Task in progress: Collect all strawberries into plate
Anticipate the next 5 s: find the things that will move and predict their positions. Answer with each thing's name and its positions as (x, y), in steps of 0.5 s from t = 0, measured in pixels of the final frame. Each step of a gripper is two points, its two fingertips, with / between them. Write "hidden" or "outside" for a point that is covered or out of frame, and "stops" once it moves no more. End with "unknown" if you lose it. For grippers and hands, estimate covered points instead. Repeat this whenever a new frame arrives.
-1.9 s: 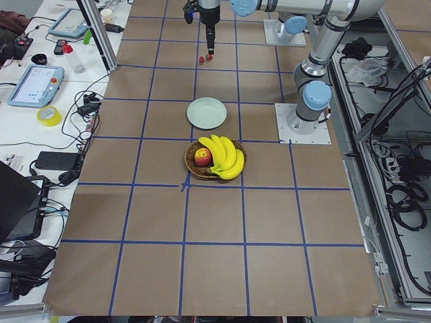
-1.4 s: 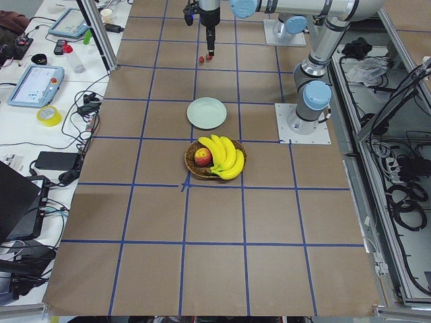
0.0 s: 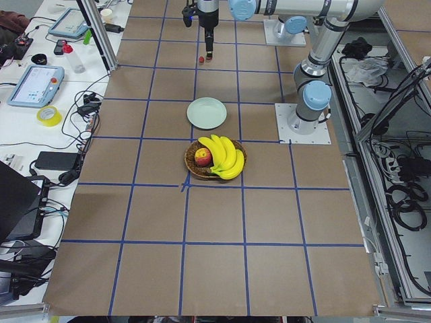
red strawberry: (201, 60) (201, 60) (201, 60) (201, 60) (201, 60) (201, 60) hidden hidden hidden hidden (210, 87)
robot's right gripper: outside outside outside (203, 19)/(204, 13) (194, 45)/(196, 38) (199, 62)/(200, 54) (202, 65)/(202, 59) (202, 65)/(202, 62) (203, 74)/(203, 72) (209, 86)/(208, 84) (211, 83)/(209, 79)

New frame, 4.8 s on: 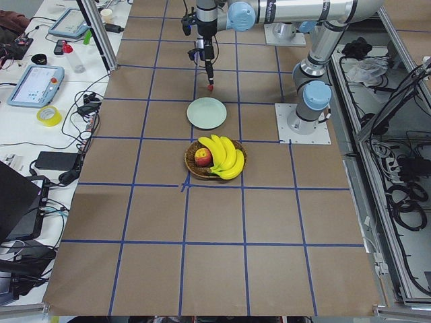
robot's left gripper: (208, 65)/(207, 52) (208, 65)/(208, 52) (206, 73)/(205, 60) (209, 76)/(207, 63) (211, 79)/(208, 65) (212, 77)/(209, 63) (213, 79)/(210, 65) (213, 79)/(209, 66) (208, 80)/(205, 66) (199, 80)/(198, 65) (203, 81)/(206, 68)
robot's right gripper: (211, 85)/(210, 82) (204, 68)/(203, 61) (205, 54)/(205, 44) (207, 59)/(207, 50) (210, 62)/(210, 55) (211, 65)/(211, 62) (211, 70)/(212, 70) (211, 70)/(212, 69) (206, 61)/(207, 57) (203, 43)/(201, 33) (206, 31)/(204, 22)

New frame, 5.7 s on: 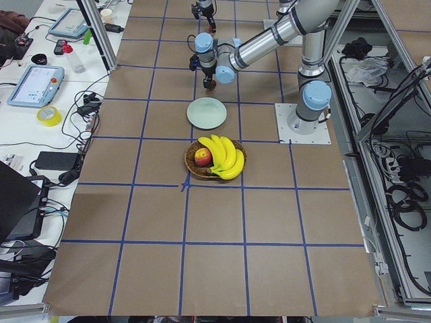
red strawberry: (209, 87) (209, 87) (208, 86) (207, 85) (206, 84) hidden hidden hidden hidden (210, 110) (211, 106)
red strawberry: (210, 30) (209, 34) (209, 36) hidden hidden hidden (203, 86) hidden hidden hidden hidden
robot's left gripper: (210, 88)/(214, 75) (211, 90)/(215, 77) (205, 88)/(210, 75) (209, 91)/(214, 78) (210, 90)/(213, 80) (207, 85)/(209, 80) (205, 85)/(207, 80) (198, 100)/(199, 94) (204, 108)/(204, 102) (202, 105)/(202, 90) (193, 85)/(192, 71)
robot's right gripper: (214, 34)/(211, 28) (213, 33)/(212, 30) (211, 46)/(211, 44) (213, 57)/(213, 57) (215, 63)/(215, 64) (216, 67)/(216, 68) (215, 63)/(213, 63) (205, 43)/(203, 36) outside outside outside

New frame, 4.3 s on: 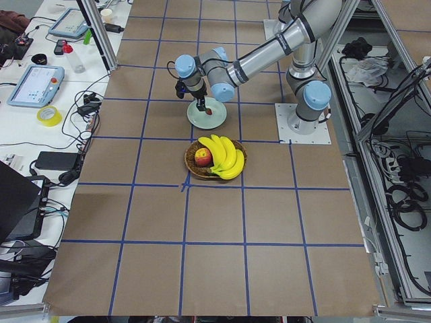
red strawberry: (209, 112) (211, 108) (212, 104) stops
red strawberry: hidden hidden (203, 86) (203, 86) (203, 86) (202, 86) (198, 83) (190, 88) (175, 104) (160, 119) (158, 122)
robot's left gripper: (205, 110)/(205, 96) (196, 92)/(196, 77) (192, 84)/(189, 70) (199, 90)/(196, 77) (206, 93)/(203, 80) (207, 91)/(205, 83) (203, 86)/(203, 83) (199, 91)/(198, 87) (203, 104)/(203, 104) (203, 103)/(203, 103) (191, 106)/(189, 95)

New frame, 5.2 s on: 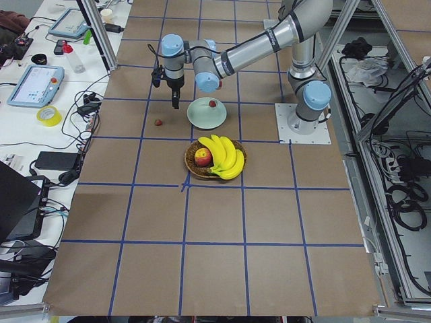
red strawberry: (158, 122) (158, 122) (158, 123) (158, 123) (163, 121) (175, 115) (188, 111) (200, 120) (207, 124) (210, 123) (211, 123)
robot's left gripper: (178, 108)/(179, 94) (163, 118)/(168, 104) (160, 127)/(164, 113) (158, 130)/(162, 118) (158, 126)/(160, 122) (166, 117)/(167, 112) (192, 113)/(192, 109) (201, 115)/(199, 104) (197, 101)/(194, 88) (203, 79)/(199, 67) (209, 73)/(211, 61)

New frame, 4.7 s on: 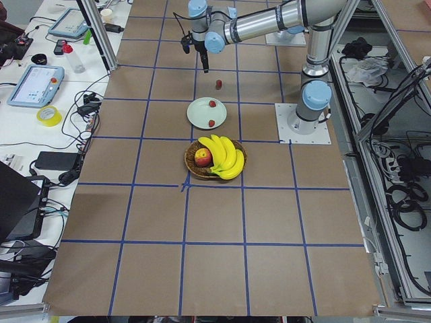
red strawberry: (219, 83) (219, 83) (219, 83) (219, 83) (214, 78) (209, 73) (200, 84) (192, 99) (196, 103) (199, 107) (201, 109)
robot's left gripper: (206, 73)/(204, 61) (211, 76)/(216, 65) (216, 83)/(224, 73) (215, 87)/(223, 77) (220, 88)/(225, 82) (215, 82)/(218, 78) (197, 83)/(199, 79) (197, 105)/(198, 100) (204, 110)/(205, 97) (196, 100)/(196, 85) (199, 77)/(197, 62)

